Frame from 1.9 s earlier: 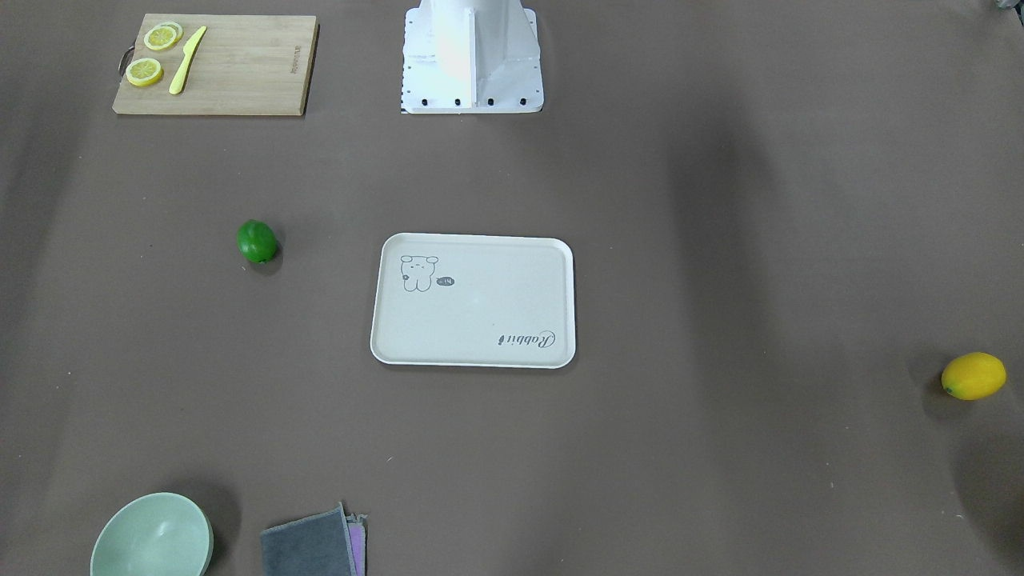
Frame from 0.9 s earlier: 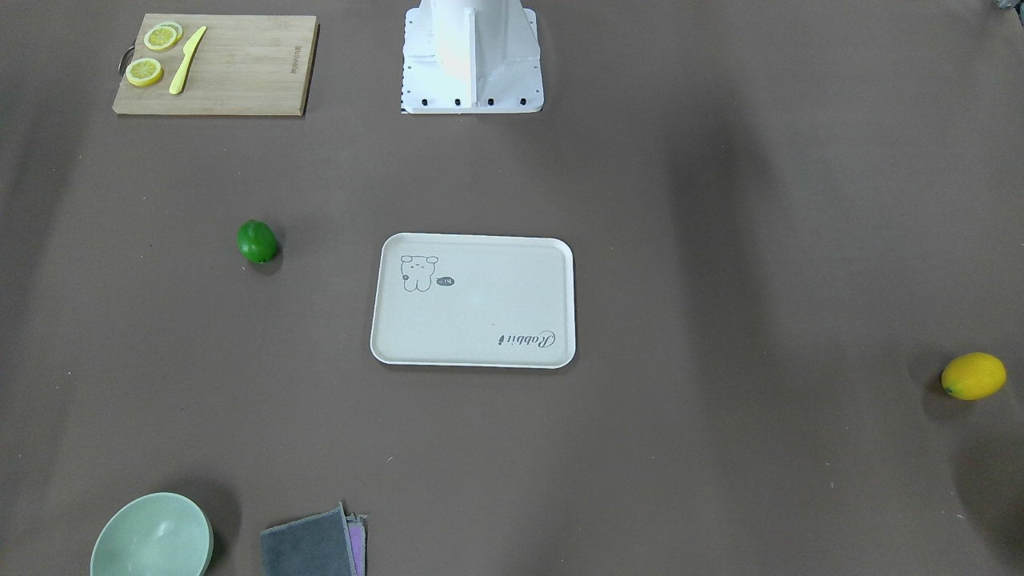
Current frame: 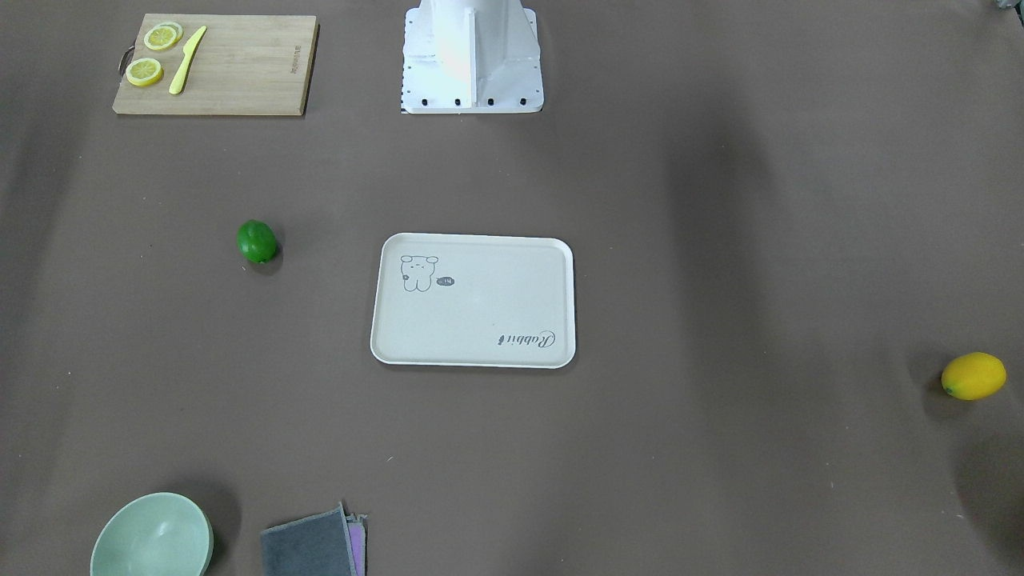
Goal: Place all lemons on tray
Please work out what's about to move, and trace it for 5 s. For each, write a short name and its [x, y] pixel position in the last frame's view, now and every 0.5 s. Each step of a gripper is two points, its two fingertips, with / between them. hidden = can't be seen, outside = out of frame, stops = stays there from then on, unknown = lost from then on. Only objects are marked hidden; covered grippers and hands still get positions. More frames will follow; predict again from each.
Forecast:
robot's left gripper: outside outside outside outside outside outside outside outside/[990, 303] outside/[983, 339] outside/[987, 351] outside/[966, 349]

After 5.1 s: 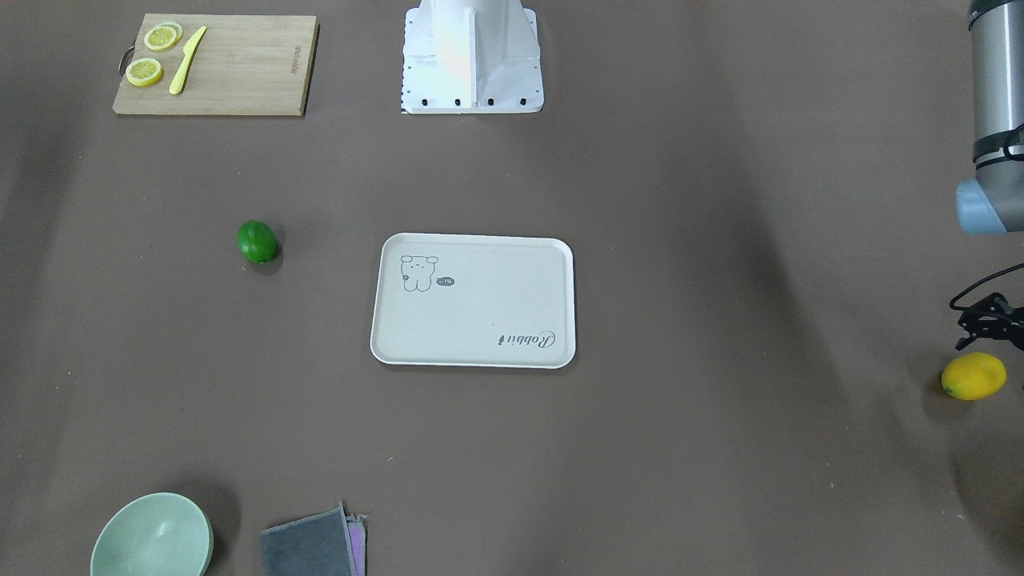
yellow lemon: [973, 376] [973, 376] [973, 376] [973, 376] [972, 377] [971, 379] [963, 377] [942, 366] [889, 356] [795, 348] [728, 340]
robot's left gripper: [1022, 385]/[962, 348] [1004, 385]/[947, 348] [1005, 395]/[946, 358] [1010, 394]/[951, 359] [1008, 388]/[950, 354] [988, 388]/[945, 364] [995, 387]/[949, 363] [979, 372]/[930, 349] [928, 361]/[879, 344] [837, 351]/[791, 336] [740, 341]/[695, 328]
robot's right gripper: outside outside outside outside outside outside outside [108, 263]/[39, 273] [223, 257]/[160, 273] [275, 238]/[219, 257] [284, 238]/[230, 256]

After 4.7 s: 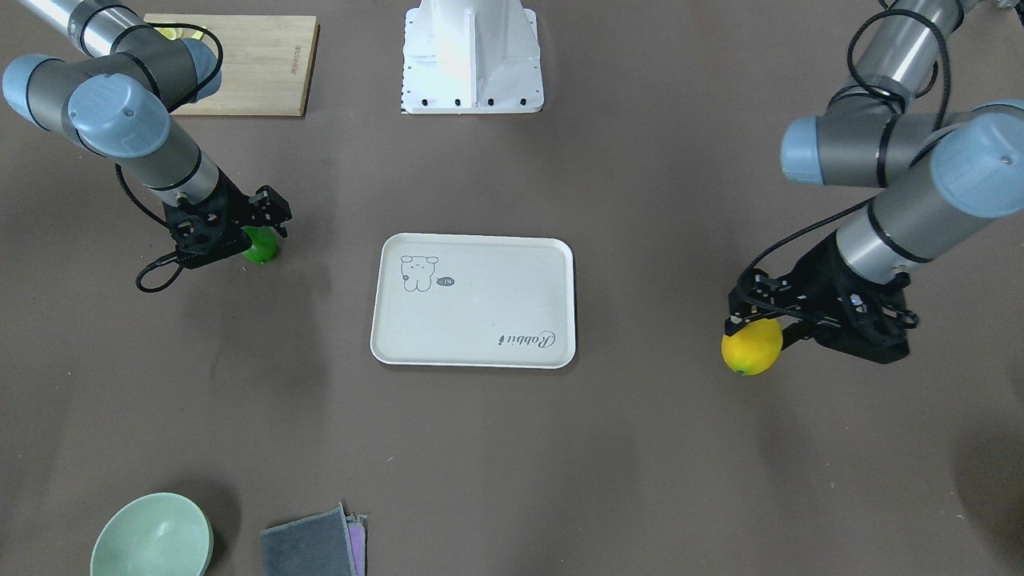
yellow lemon: [752, 344] [708, 337] [665, 329] [617, 316] [568, 301] [524, 288] [508, 285] [493, 292] stops
green lime: [258, 242] [263, 245] [268, 248] [299, 258] [335, 271] [369, 281] [390, 279] [411, 290] [418, 292] stops
robot's left gripper: [777, 346]/[732, 332] [725, 338]/[680, 325] [688, 330]/[644, 318] [622, 313]/[580, 303] [564, 292]/[524, 285] [545, 292]/[505, 285] [552, 292]/[499, 281] [580, 311]/[524, 297] [615, 321]/[559, 302] [737, 352]/[675, 328] [880, 364]/[810, 343]
robot's right gripper: [283, 236]/[229, 255] [282, 241]/[233, 257] [286, 250]/[254, 260] [314, 262]/[280, 268] [349, 275]/[315, 280] [389, 286]/[355, 291] [409, 284]/[376, 290] [428, 294]/[397, 299] [450, 293]/[395, 300] [351, 328]/[292, 337] [162, 355]/[96, 368]

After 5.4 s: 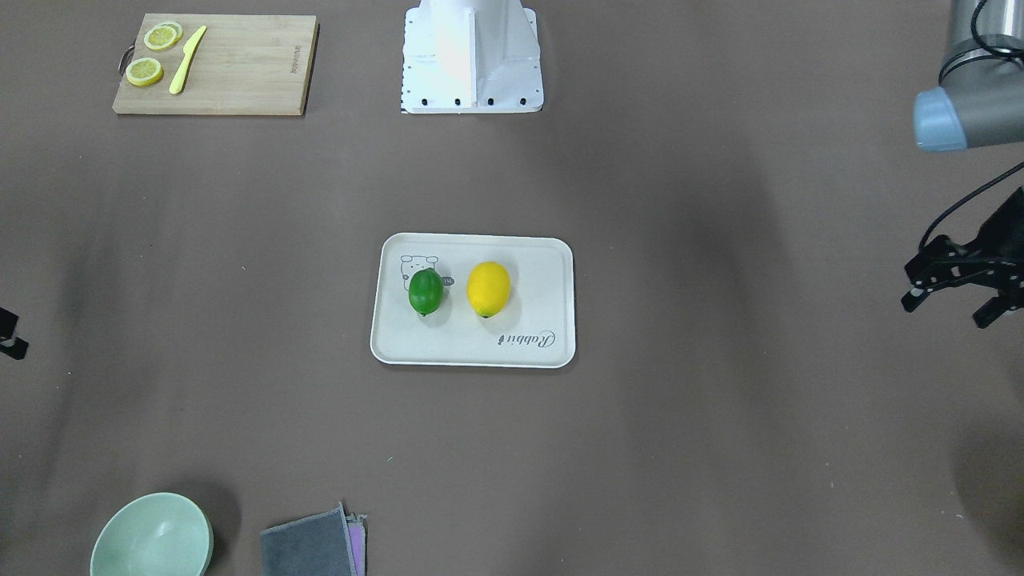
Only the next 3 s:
robot's left gripper: [976, 324]/[908, 309] outside outside outside outside outside outside
robot's right gripper: [22, 353]/outside outside outside outside stops

